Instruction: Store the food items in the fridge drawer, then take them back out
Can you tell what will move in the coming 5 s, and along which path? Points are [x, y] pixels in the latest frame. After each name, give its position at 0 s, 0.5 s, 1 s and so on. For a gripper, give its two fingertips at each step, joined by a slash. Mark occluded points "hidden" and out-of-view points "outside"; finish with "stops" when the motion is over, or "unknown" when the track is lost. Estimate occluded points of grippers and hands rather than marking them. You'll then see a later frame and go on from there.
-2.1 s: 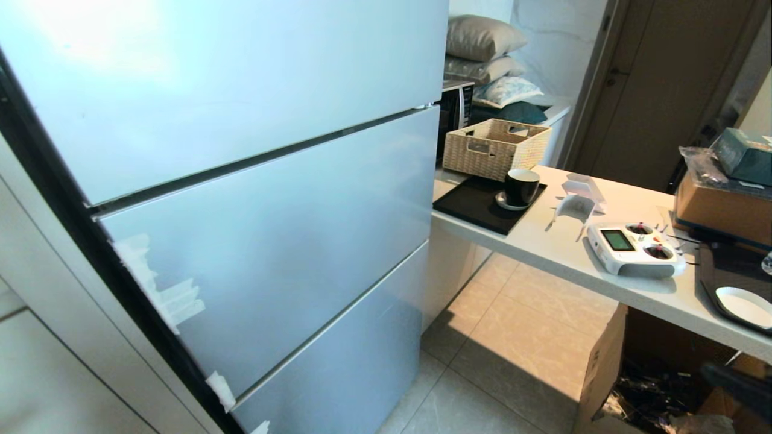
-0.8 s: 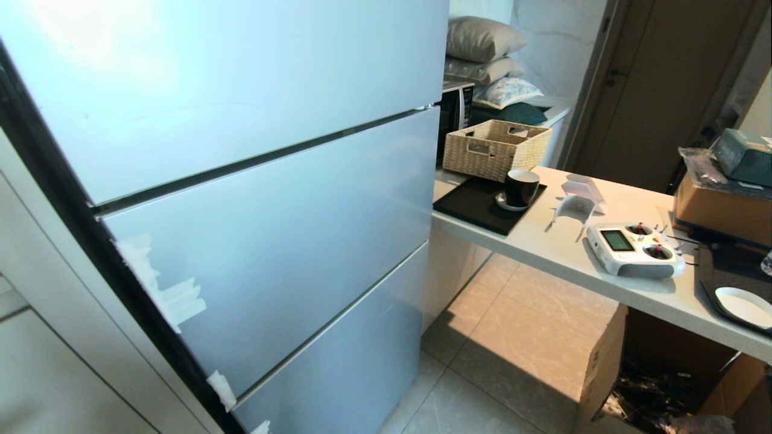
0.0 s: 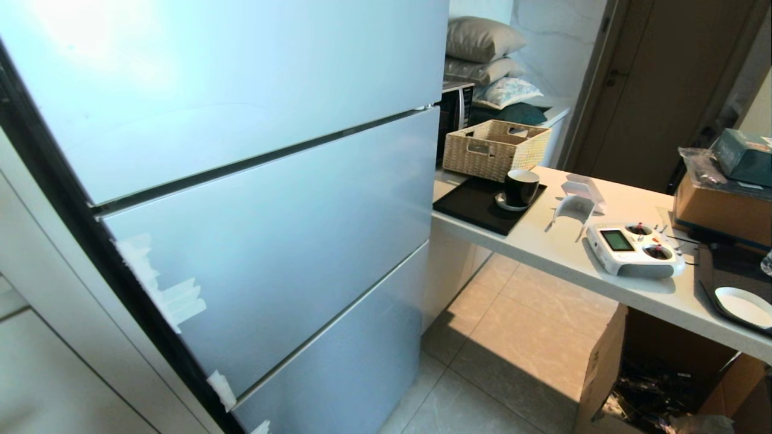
silver middle fridge door: [287, 234] [287, 234] [287, 234] [287, 234] [287, 234] [287, 234] [291, 237] [297, 242] [329, 249] [433, 261] [537, 273]
left gripper: outside outside outside outside [96, 254]/[100, 259] [107, 247]/[111, 253] [124, 253]/[128, 259] [144, 266]/[147, 273] [158, 276]/[162, 282] outside outside

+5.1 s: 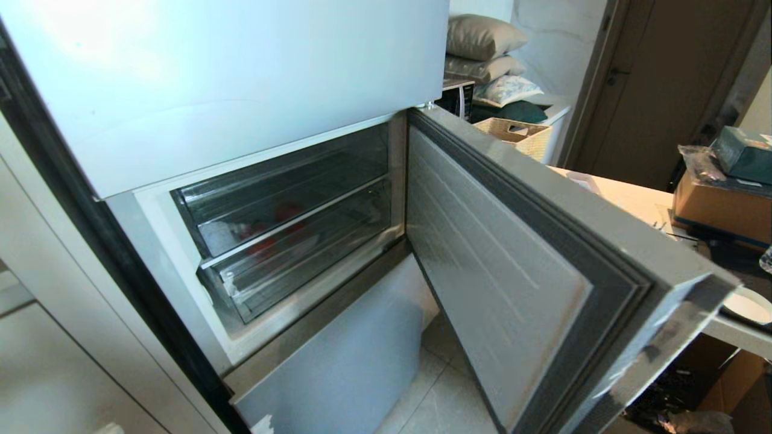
silver middle fridge door: [551, 275] [591, 235] [584, 211] [588, 216] [590, 219] [613, 229] [679, 245] [731, 264] [751, 302] [765, 328] [765, 328]
clear plastic fridge drawer: [302, 247] [302, 247] [302, 247] [302, 247] [302, 247] [327, 244] [416, 239] [512, 246] [588, 260] [639, 270] [639, 270]
small orange pumpkin: [257, 239] [257, 239] [257, 239] [257, 239] [257, 239] [283, 234] [368, 224] [453, 223] [516, 232] [557, 237] [557, 237]
red apple: [291, 217] [291, 217] [291, 217] [291, 217] [291, 217] [316, 214] [400, 209] [488, 215] [554, 225] [598, 233] [598, 233]

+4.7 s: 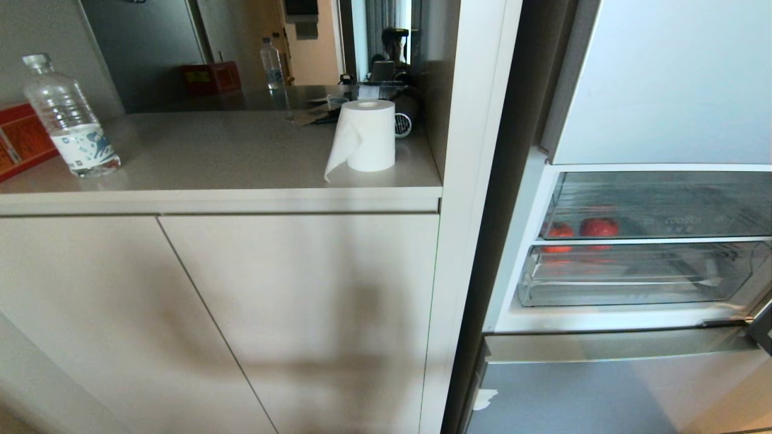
right gripper: outside [750, 372]/[756, 366] [612, 325]/[647, 323] [556, 309]/[597, 302] [539, 292]/[586, 288] [530, 281]/[580, 279] [525, 276]/[573, 276] [521, 274]/[559, 273] [520, 277]/[536, 277] [525, 284]/[531, 283] [527, 290]/[542, 289]

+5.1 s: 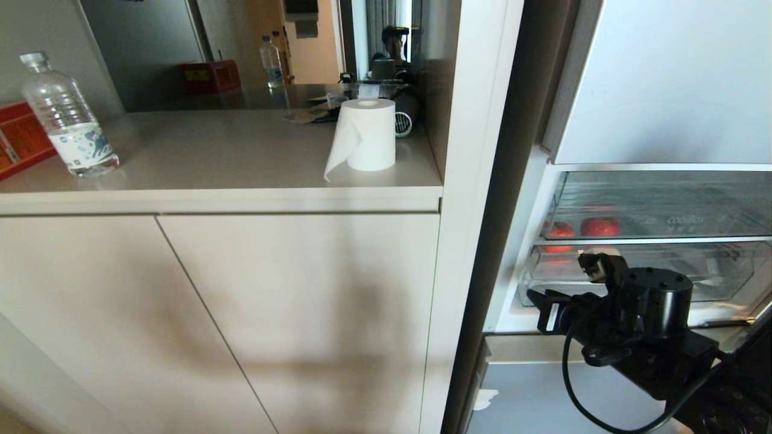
right gripper: [527, 292]/[545, 291] [515, 275]/[553, 277] [509, 274]/[552, 276] [517, 276]/[563, 280] [521, 272]/[569, 276] [519, 270]/[555, 272] [520, 274]/[537, 273] [526, 280]/[544, 279] [532, 287]/[551, 286] [525, 285]/[556, 283] [516, 281]/[558, 278]

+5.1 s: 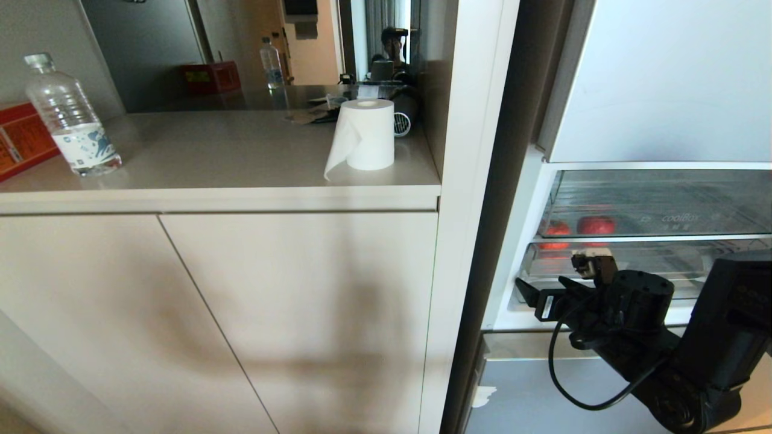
clear plastic fridge drawer: [639, 270] [639, 270] [639, 270] [639, 270] [639, 270] [639, 270] [643, 273] [650, 280] [654, 285] [657, 291] [659, 293]
small orange pumpkin: [557, 237] [557, 237] [557, 237] [557, 237] [557, 237] [557, 237] [559, 239] [563, 245] [568, 252] [574, 259] [577, 263]
red apple: [598, 233] [598, 233] [598, 233] [598, 233] [598, 233] [598, 233] [601, 234] [609, 239] [616, 245] [623, 252] hidden
right gripper: [515, 280]/[558, 277] [520, 275]/[566, 274] [520, 272]/[567, 270] [520, 269]/[567, 266] [521, 268]/[550, 266] [524, 268]/[536, 266] [531, 273]/[537, 271] [547, 283]/[561, 280] [579, 285]/[612, 282] [611, 287]/[663, 284] [613, 280]/[661, 276]

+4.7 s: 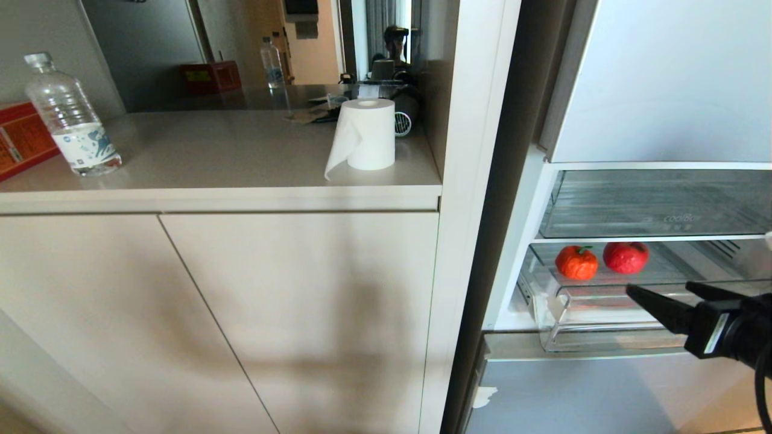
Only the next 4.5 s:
clear plastic fridge drawer: [659, 293] [659, 293] [659, 293] [663, 298] [672, 313] [678, 322] [681, 327] [683, 330] stops
small orange pumpkin: [577, 263] [577, 263] [577, 263] [582, 268] [595, 286] [603, 294] [607, 298] [610, 301] stops
red apple: [626, 256] hidden hidden [632, 260] [648, 276] [657, 285] [661, 290] [664, 293] stops
right gripper: [626, 288]/[686, 285] [602, 272]/[638, 269] [579, 256]/[590, 253] [588, 282]/[595, 278] [625, 299]/[631, 295] [624, 324]/[630, 320] [609, 317]/[615, 313] [590, 301]/[597, 298] [572, 286]/[579, 282] [574, 285]/[580, 281]

